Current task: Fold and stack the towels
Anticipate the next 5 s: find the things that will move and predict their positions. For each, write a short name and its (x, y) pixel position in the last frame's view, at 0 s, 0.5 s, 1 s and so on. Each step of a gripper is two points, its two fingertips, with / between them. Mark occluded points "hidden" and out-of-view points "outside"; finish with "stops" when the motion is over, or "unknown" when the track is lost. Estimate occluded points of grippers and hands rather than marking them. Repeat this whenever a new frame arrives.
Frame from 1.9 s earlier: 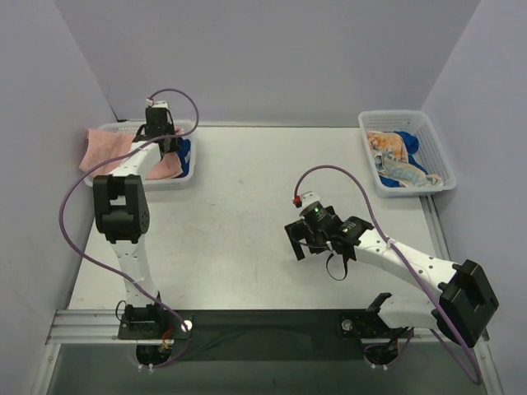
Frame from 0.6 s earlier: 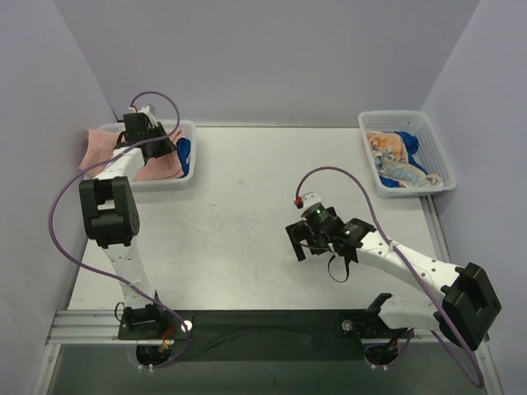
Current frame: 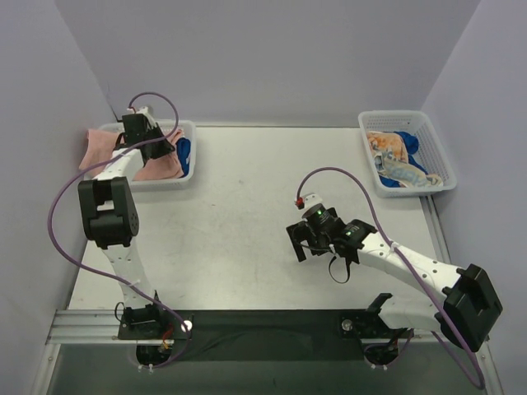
pink towel: (131, 154) (139, 153) (141, 153) (141, 153) stops
striped rabbit-print towel: (399, 161) (399, 161) (399, 161) (399, 161) (399, 161) (399, 161) (399, 161) (399, 161) (397, 156) (365, 129) (278, 230)
robot's left gripper: (173, 148)/(173, 148) (180, 139)/(181, 139) (174, 143)/(192, 137) (177, 141)/(182, 139) (187, 160)/(193, 158) (168, 146)/(193, 141) (164, 211)/(192, 209) (162, 222)/(190, 215) (162, 222)/(189, 215) (164, 219)/(192, 215) (178, 227)/(204, 223)
robot's right gripper: (297, 249)/(323, 238) (297, 249)/(323, 237) (297, 249)/(323, 237) (298, 250)/(324, 238) (299, 250)/(324, 238) (315, 216)/(345, 211) (404, 156)/(433, 168) (388, 157)/(411, 161) (402, 141)/(402, 141) (373, 86)/(373, 86) (273, 255)/(289, 243)

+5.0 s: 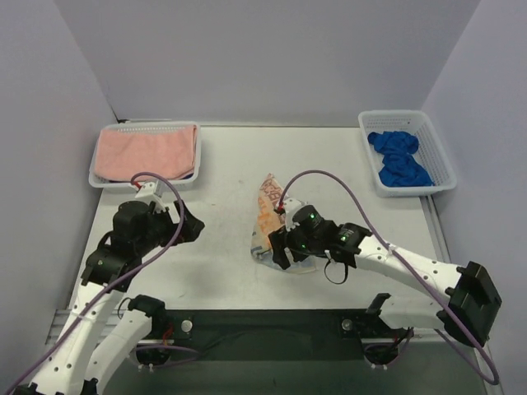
striped rabbit-print towel: (278, 230) (278, 230) (278, 230) (270, 230) (263, 232) (256, 239) (257, 239) (257, 240) (258, 236) (260, 214) (261, 228)
robot's left gripper: (178, 227)/(204, 223) (206, 227)/(229, 222) (243, 212)/(267, 213) (249, 224)/(249, 224) (218, 248)/(227, 245) (224, 215)/(247, 214) (264, 200)/(282, 205) (269, 208)/(279, 212) (278, 212)/(278, 212) (255, 184)/(255, 184) (246, 256)/(259, 257)
robot's right gripper: (273, 255)/(289, 243) (295, 230)/(313, 226) (295, 258)/(312, 254) (310, 255)/(310, 255) (323, 224)/(323, 224) (322, 247)/(322, 247) (323, 251)/(323, 251) (323, 253)/(323, 253) (324, 251)/(324, 251) (334, 203)/(334, 203) (316, 242)/(331, 241)

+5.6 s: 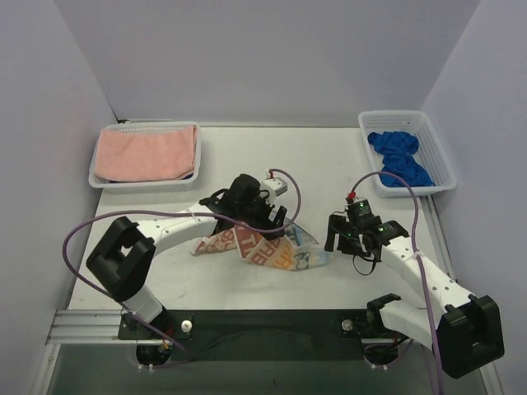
striped rabbit-print towel: (263, 245) (263, 245) (263, 245) (264, 246) (264, 246) (262, 244) (259, 242) (259, 242) (257, 232) (259, 230) (264, 240)
robot's left gripper: (267, 220)/(284, 234) (269, 225)/(281, 242) (273, 229)/(282, 242) (279, 234)/(283, 241) (279, 240)/(279, 240) (274, 234)/(274, 234) (261, 227)/(261, 227) (255, 236)/(255, 236) (251, 218)/(251, 218) (246, 220)/(246, 220) (249, 244)/(251, 245)
robot's right gripper: (325, 247)/(345, 250) (330, 251)/(350, 256) (328, 252)/(347, 258) (324, 252)/(341, 257) (321, 247)/(333, 251) (316, 250)/(325, 252) (316, 248)/(318, 248) (310, 249)/(313, 250) (314, 223)/(314, 223) (314, 220)/(314, 220) (311, 245)/(311, 245)

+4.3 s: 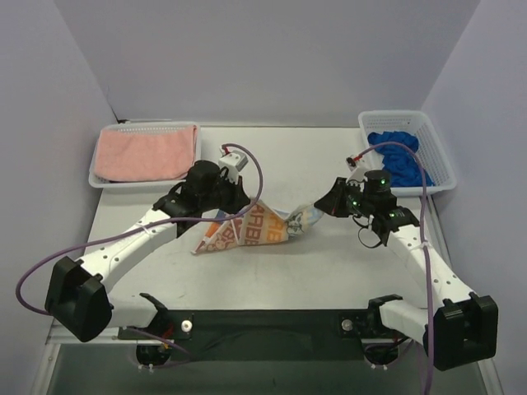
striped rabbit-print towel: (256, 225) (263, 240) (264, 240) (265, 240) (266, 241) (266, 241) (267, 241) (267, 241) (268, 241) (266, 220) (270, 179)
robot's left gripper: (249, 200)/(249, 200) (246, 248)/(246, 248) (244, 244)/(259, 245) (248, 247)/(261, 247) (253, 246)/(264, 245) (256, 251)/(267, 250) (261, 249)/(261, 249) (258, 256)/(260, 256) (262, 256)/(267, 256) (259, 227)/(259, 227) (228, 125)/(229, 125)
robot's right gripper: (315, 203)/(315, 203) (312, 246)/(312, 246) (311, 243)/(311, 243) (312, 245)/(312, 245) (312, 246)/(312, 246) (312, 246)/(312, 246) (312, 246)/(312, 246) (312, 247)/(312, 247) (312, 246)/(312, 246) (315, 224)/(315, 224) (335, 129)/(335, 129)

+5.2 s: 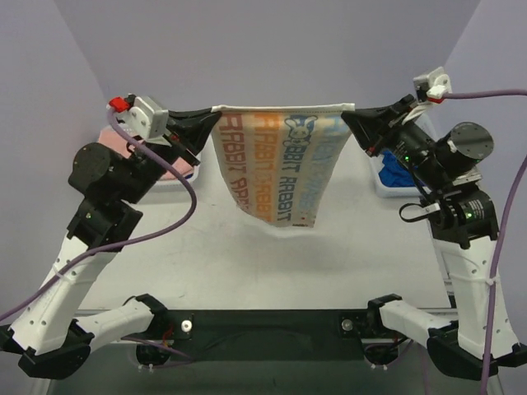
striped rabbit-print towel: (280, 160) (279, 206) (283, 232) (294, 224) (289, 212) (291, 227) (290, 231) (286, 225) stops
robot's left gripper: (216, 108)/(216, 108) (199, 154)/(200, 154) (243, 156)/(244, 156) (249, 143)/(250, 144) (253, 161)/(253, 161) (252, 197)/(252, 197) (259, 237)/(259, 237) (251, 227)/(251, 227) (243, 228)/(252, 226) (239, 236)/(251, 234) (230, 236)/(248, 236)
robot's right gripper: (346, 105)/(346, 105) (358, 144)/(358, 144) (320, 138)/(320, 138) (314, 147)/(314, 147) (320, 156)/(320, 156) (324, 190)/(324, 190) (326, 229)/(326, 229) (321, 232)/(321, 232) (316, 226)/(320, 228) (313, 234)/(318, 235) (315, 242)/(328, 244)

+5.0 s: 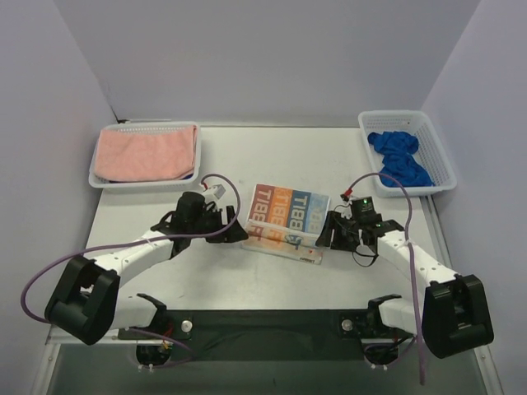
striped rabbit-print towel: (287, 224) (287, 224) (287, 224) (286, 224) (284, 226) (284, 226) (285, 225) (281, 228) (273, 235) stops
robot's left gripper: (231, 236)/(248, 235) (209, 230)/(230, 232) (188, 221)/(214, 226) (179, 218)/(206, 221) (178, 218)/(205, 220) (182, 220)/(209, 222) (236, 225)/(255, 228) (246, 243)/(255, 243) (229, 242)/(249, 239) (242, 199)/(249, 197) (237, 207)/(240, 206)
robot's right gripper: (316, 244)/(328, 246) (289, 218)/(302, 213) (275, 230)/(286, 224) (272, 236)/(282, 230) (265, 252)/(274, 244) (265, 254)/(274, 246) (303, 255)/(308, 254) (305, 257)/(306, 257) (299, 242)/(303, 241) (294, 189)/(297, 189) (294, 197)/(295, 198)

